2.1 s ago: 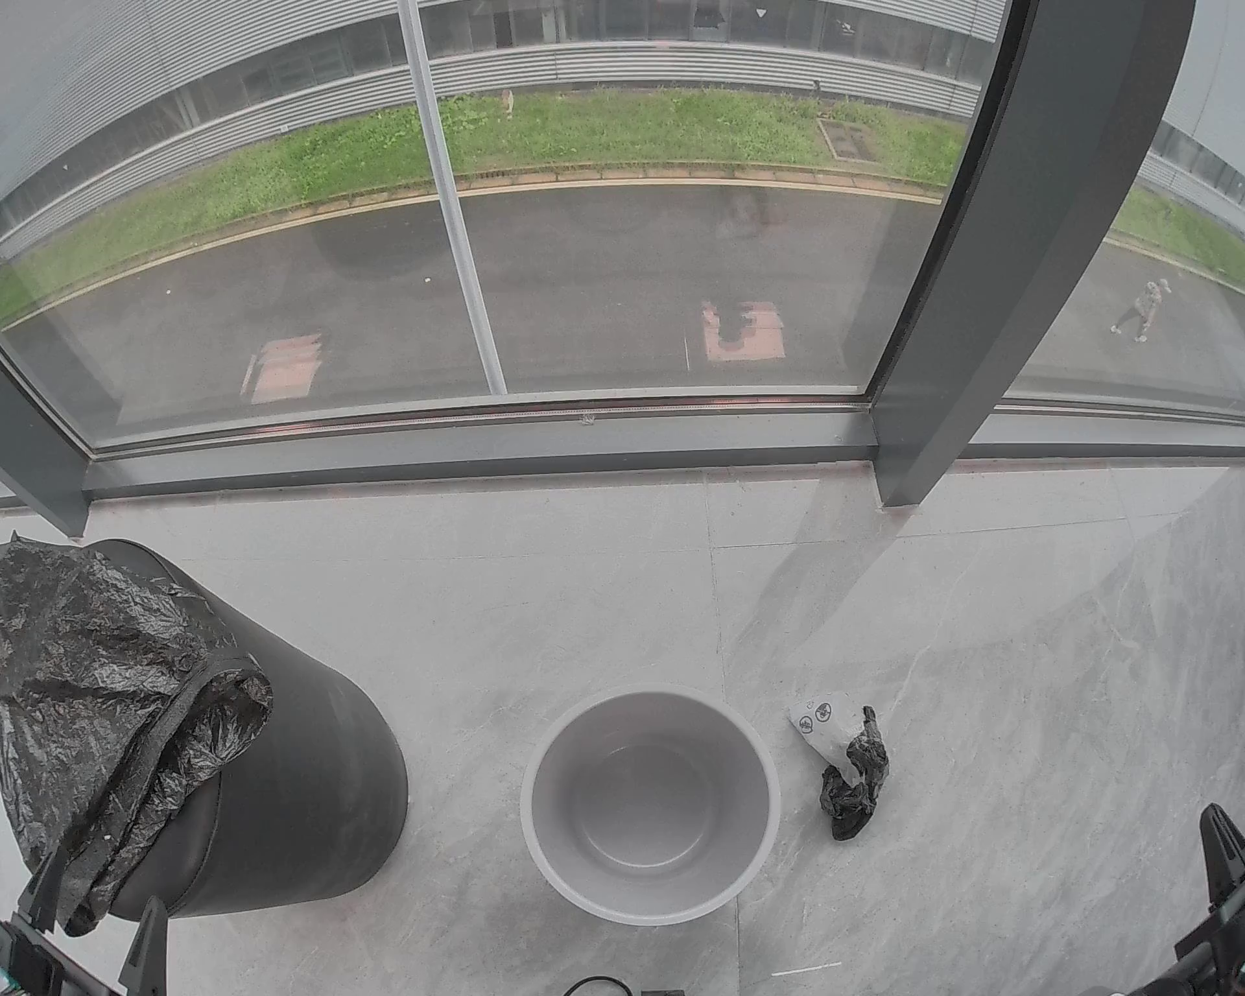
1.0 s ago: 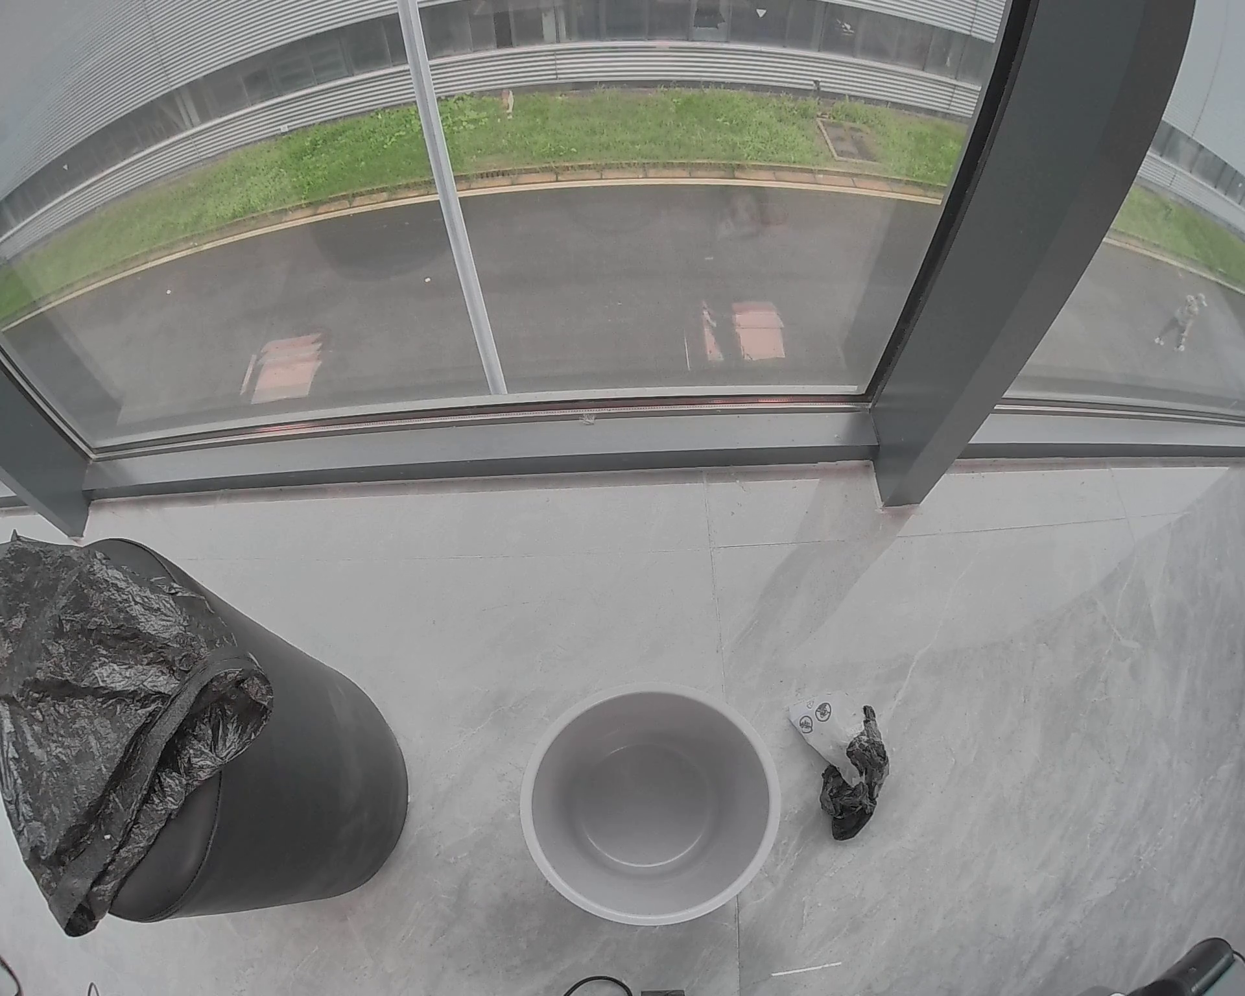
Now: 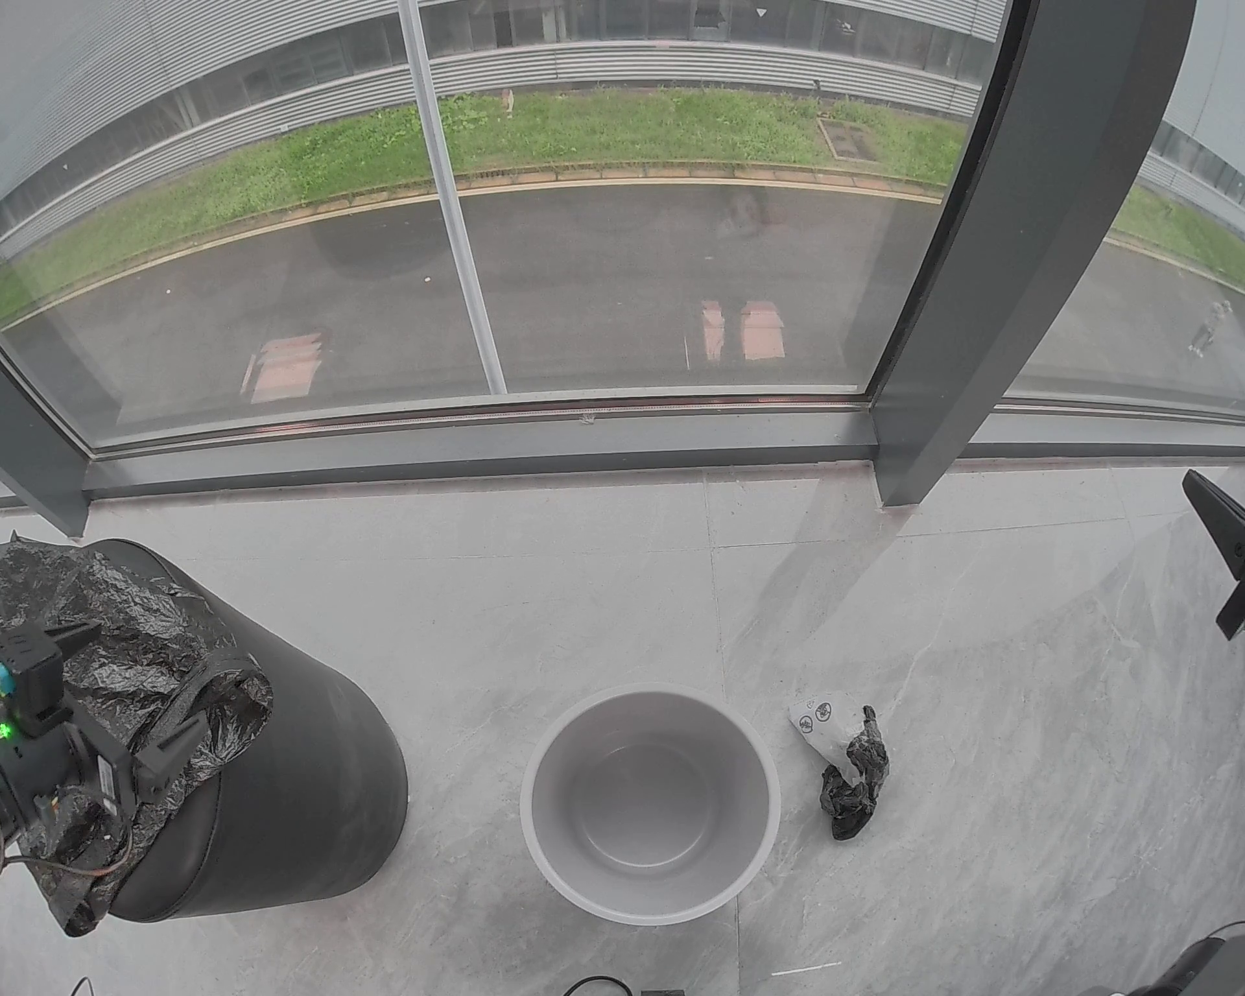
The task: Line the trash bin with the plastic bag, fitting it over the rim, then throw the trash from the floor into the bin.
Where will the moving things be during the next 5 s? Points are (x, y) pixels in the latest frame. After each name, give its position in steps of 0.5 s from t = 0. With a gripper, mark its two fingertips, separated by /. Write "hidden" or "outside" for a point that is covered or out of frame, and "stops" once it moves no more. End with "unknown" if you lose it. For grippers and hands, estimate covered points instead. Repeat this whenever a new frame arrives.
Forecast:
black plastic bag: (113, 708) (113, 708) (113, 708) (109, 708) (196, 626) (284, 544) (430, 411) (471, 377) (468, 363) (469, 352) (453, 351)
robot's left gripper: (105, 634)/(203, 719) (137, 635)/(231, 712) (141, 619)/(235, 689) (192, 658)/(196, 661) (192, 537)/(196, 536) (299, 311)/(303, 307) (434, 210)/(439, 204) (492, 159)/(496, 152) (483, 139)/(487, 131) (470, 131)/(474, 123) (469, 130)/(473, 121)
robot's right gripper: (1192, 477)/(1194, 477) (1182, 486)/(1184, 486) (1181, 487)/(1183, 486) (1178, 502)/(1180, 502) (1164, 529)/(1166, 528) (1086, 458)/(1088, 458) (859, 465)/(864, 463) (728, 565)/(798, 528) (562, 616)/(696, 553) (533, 598)/(669, 555) (497, 625)/(627, 589)

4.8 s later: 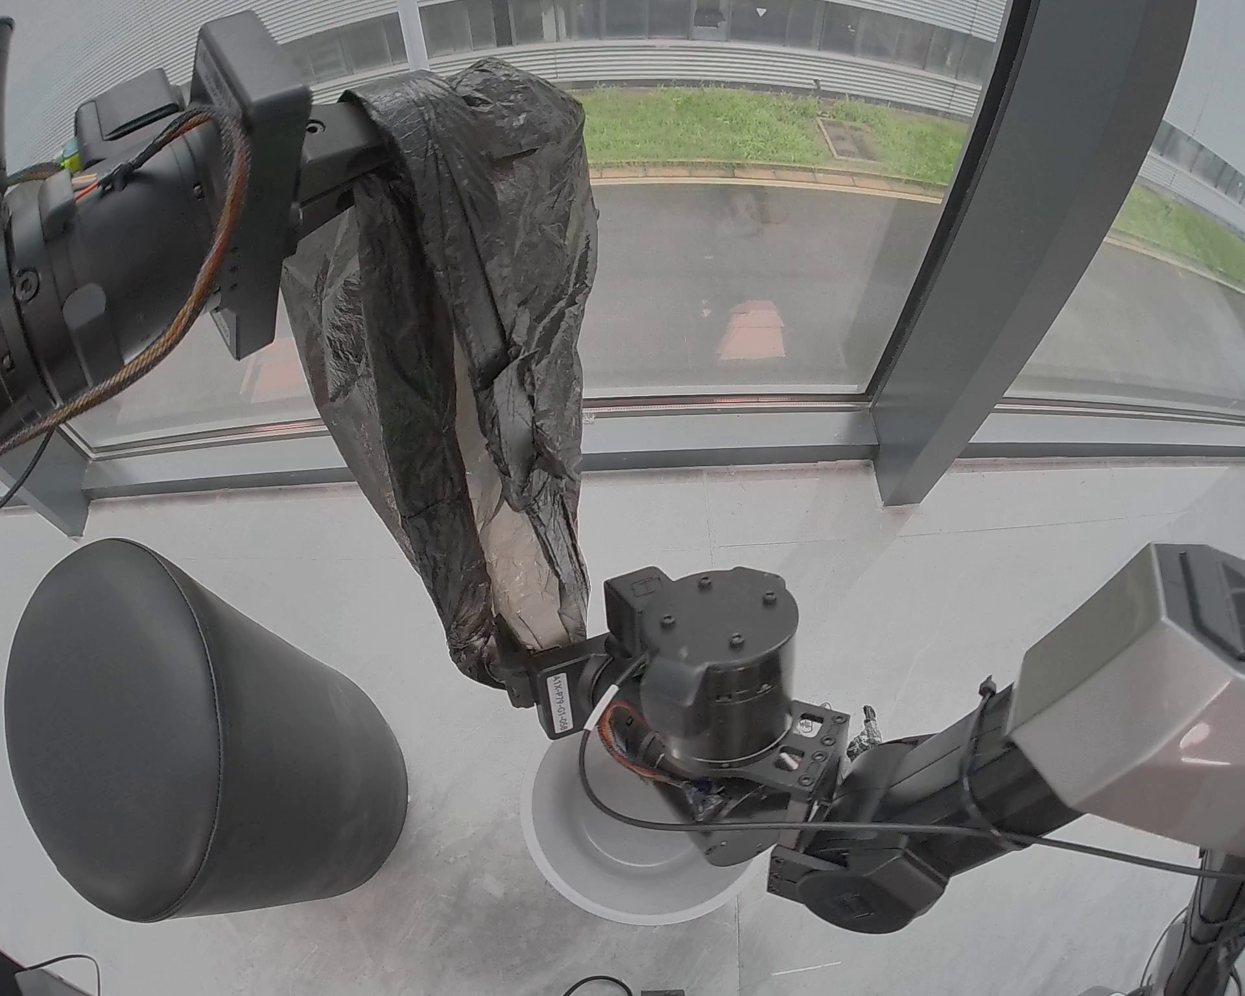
black plastic bag: (455, 350) (450, 352) (468, 379) (529, 527) (579, 662) (616, 730) (644, 765) (676, 767) (686, 774) (668, 780) (656, 770)
robot's left gripper: (469, 131)/(473, 122) (470, 132)/(474, 123) (467, 150)/(471, 141) (448, 288)/(452, 281) (458, 455)/(461, 449) (445, 545)/(447, 540) (436, 582)/(438, 578) (516, 616)/(518, 611) (566, 666)/(569, 662) (569, 688)/(572, 685) (555, 686)/(557, 683)
robot's right gripper: (504, 618)/(637, 579) (497, 638)/(624, 600) (568, 646)/(574, 644) (592, 745)/(597, 740) (658, 864)/(662, 860) (752, 926)/(755, 923) (828, 950)/(831, 948) (827, 949)/(830, 946) (783, 911)/(786, 908) (742, 888)/(745, 887) (718, 843)/(721, 842)

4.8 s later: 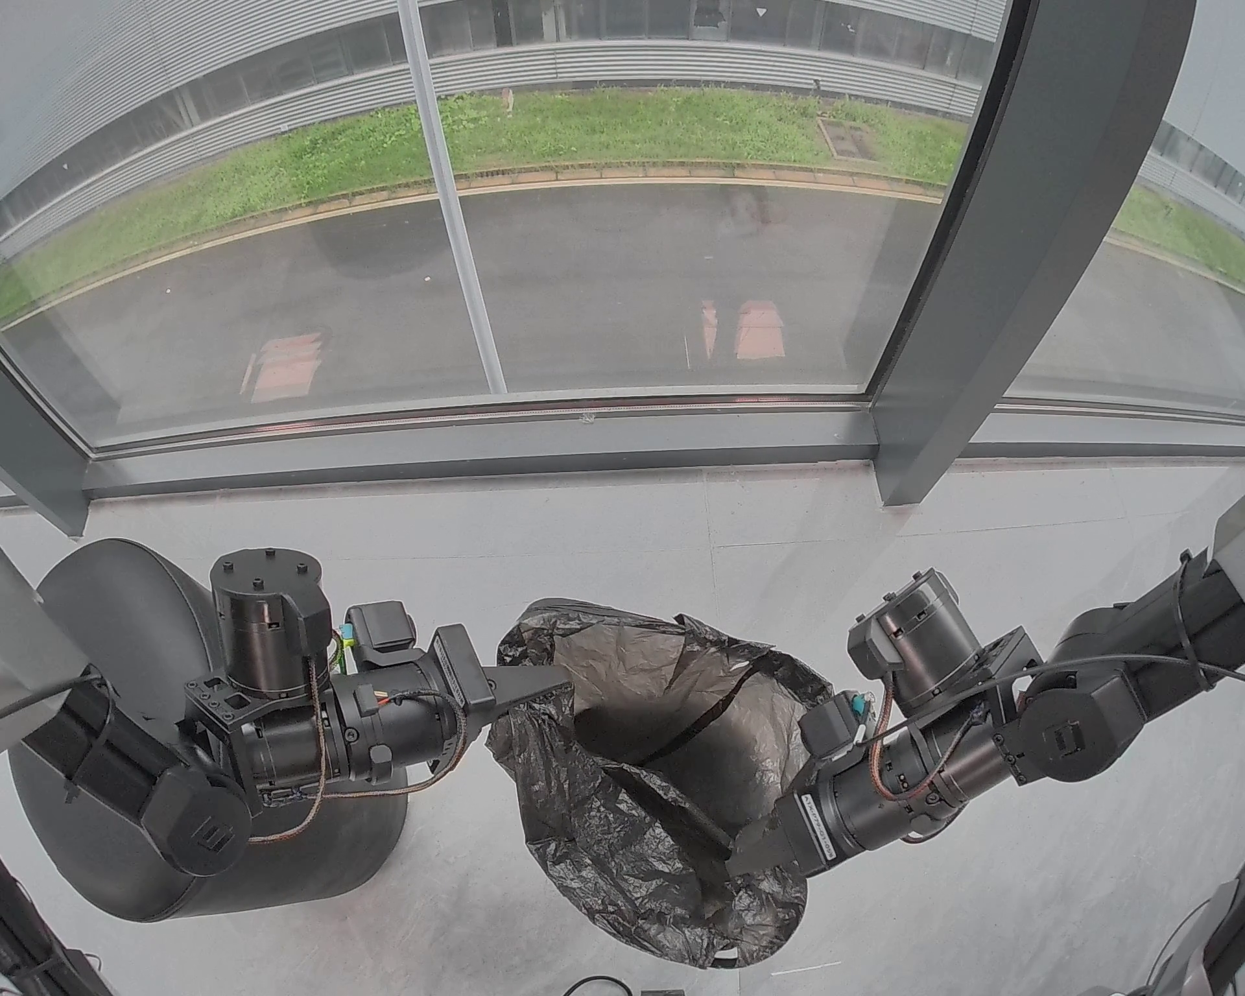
black plastic bag: (661, 776) (647, 762) (631, 746) (626, 756) (638, 789) (647, 816) stops
robot's left gripper: (567, 684)/(570, 681) (551, 693)/(553, 690) (554, 682)/(556, 680) (548, 708)/(550, 705) (536, 749)/(539, 747) (523, 793)/(526, 792) (517, 830)/(521, 830) (523, 838)/(527, 837) (528, 834)/(531, 834) stops
robot's right gripper: (733, 867)/(736, 865) (702, 834)/(705, 833) (659, 805)/(662, 804) (667, 822)/(671, 821) (730, 861)/(733, 860) (749, 875)/(752, 873) (768, 866)/(771, 864) (766, 840)/(770, 838) (775, 836)/(778, 834) (786, 830)/(790, 828) (766, 851)/(821, 818)

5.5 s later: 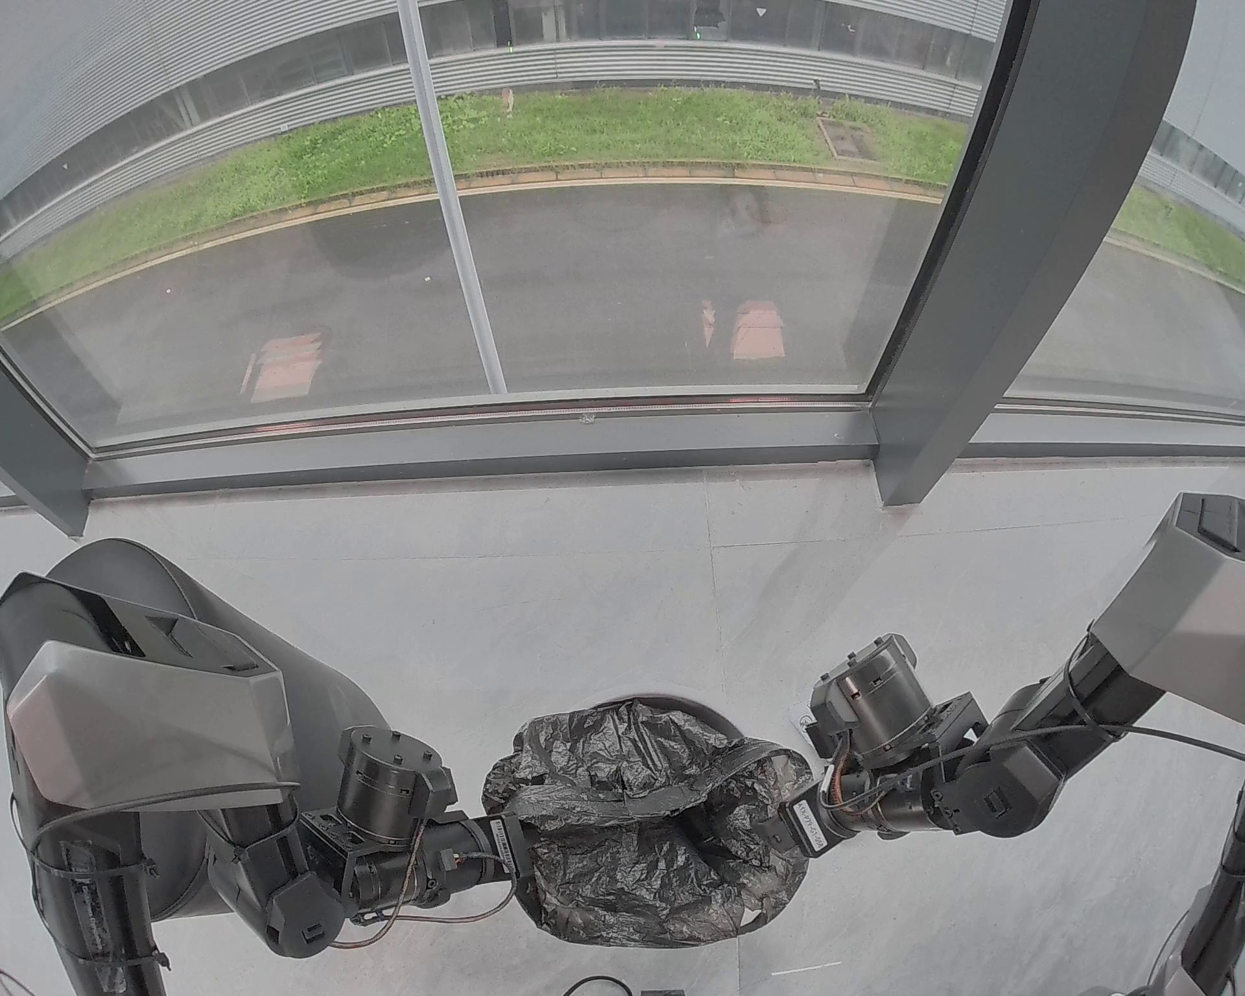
robot's left gripper: (533, 840)/(537, 839) (533, 839)/(537, 838) (534, 837)/(537, 836) (534, 837)/(538, 836) (534, 837)/(538, 836) (536, 830)/(539, 829) (534, 832)/(537, 831) (528, 817)/(532, 816) (511, 784)/(514, 783) stops
robot's right gripper: (760, 823)/(847, 767) (684, 812)/(768, 747) (681, 817)/(760, 747) (657, 803)/(730, 723) (642, 831)/(705, 743) (649, 839)/(710, 755) (641, 780)/(712, 699) (648, 721)/(728, 647) (647, 683)/(728, 615) (649, 674)/(727, 612) (648, 670)/(725, 613)

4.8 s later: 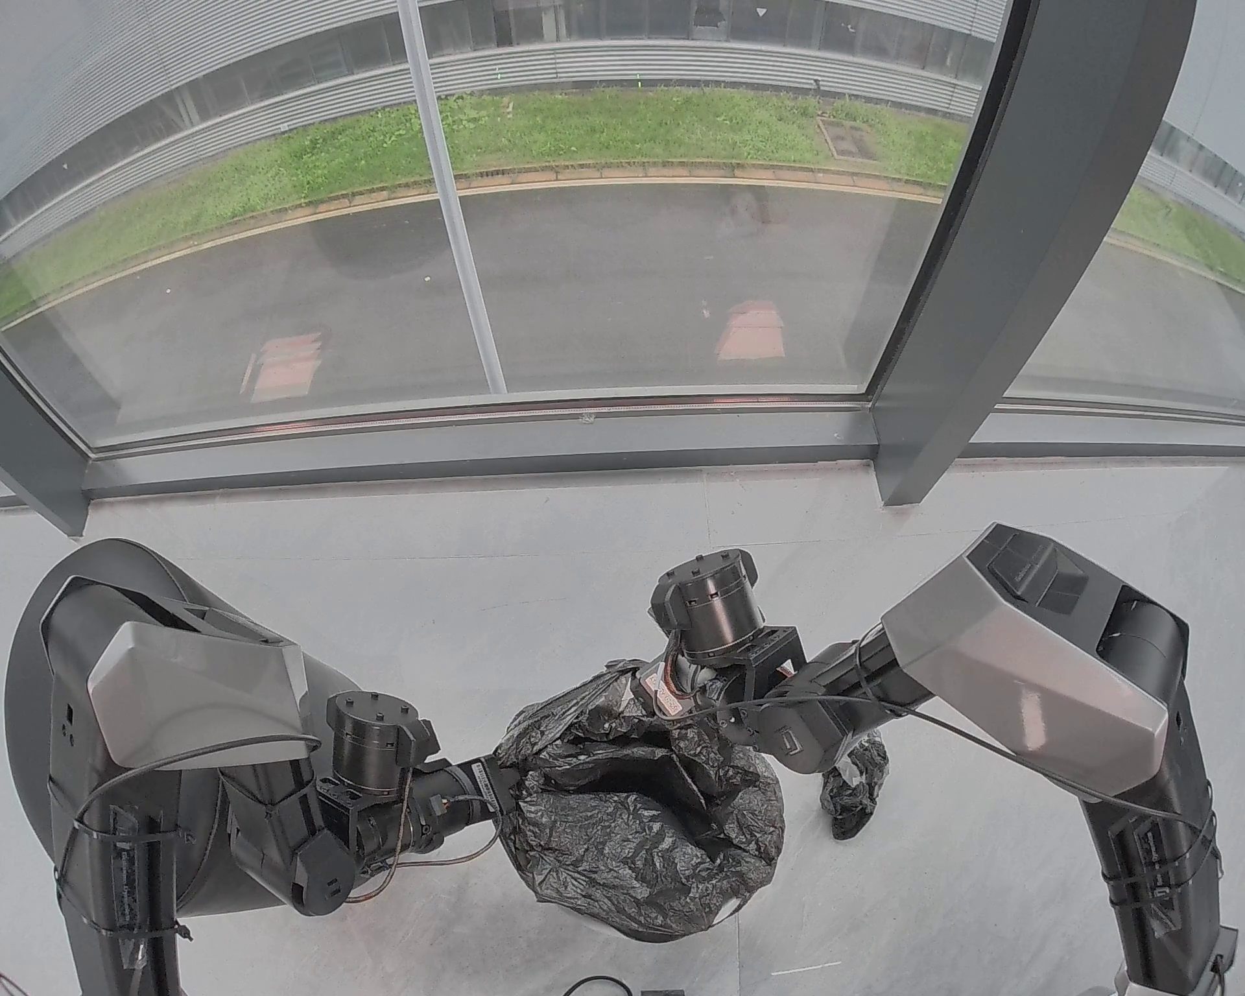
black plastic bag: (644, 799) (650, 813) (655, 812) (657, 811) (655, 820) (654, 826) stops
robot's left gripper: (514, 779)/(517, 778) (528, 785)/(531, 784) (525, 783)/(541, 779) (491, 785)/(566, 765) (451, 774)/(532, 762) (440, 777)/(521, 766) (444, 787)/(525, 779) (442, 780)/(522, 774) (445, 788)/(524, 785) (445, 804)/(526, 806) (439, 808)/(522, 809)
robot's right gripper: (643, 667)/(720, 608) (653, 675)/(729, 619) (653, 671)/(730, 616) (652, 664)/(730, 610) (655, 703)/(732, 640) (650, 682)/(734, 621) (649, 670)/(736, 613) (647, 670)/(735, 613) (647, 675)/(735, 618) (647, 694)/(734, 635) (660, 755)/(743, 686)

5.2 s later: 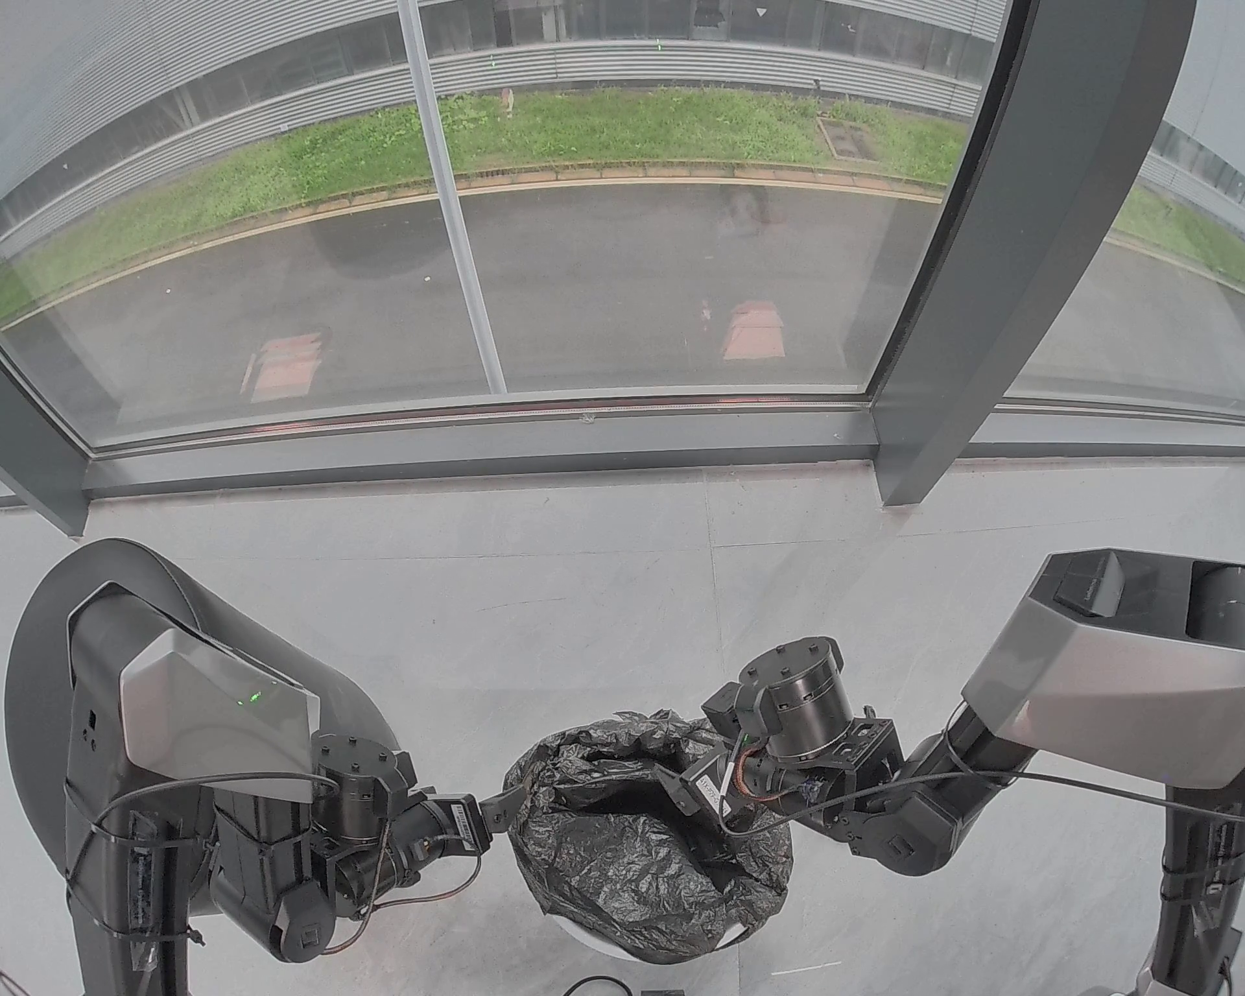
black plastic bag: (652, 833) (652, 833) (655, 801) (661, 770) stops
gray round trash bin: (652, 838) (652, 838) (657, 810) (661, 780) stops
robot's right gripper: (663, 766)/(743, 699) (673, 753)/(749, 692) (678, 706)/(757, 654) (681, 675)/(764, 627) (687, 718)/(769, 662) (663, 782)/(745, 708) (581, 876)/(654, 789) (562, 891)/(632, 808) (553, 892)/(620, 813) (545, 913)/(609, 834) (522, 949)/(584, 868)

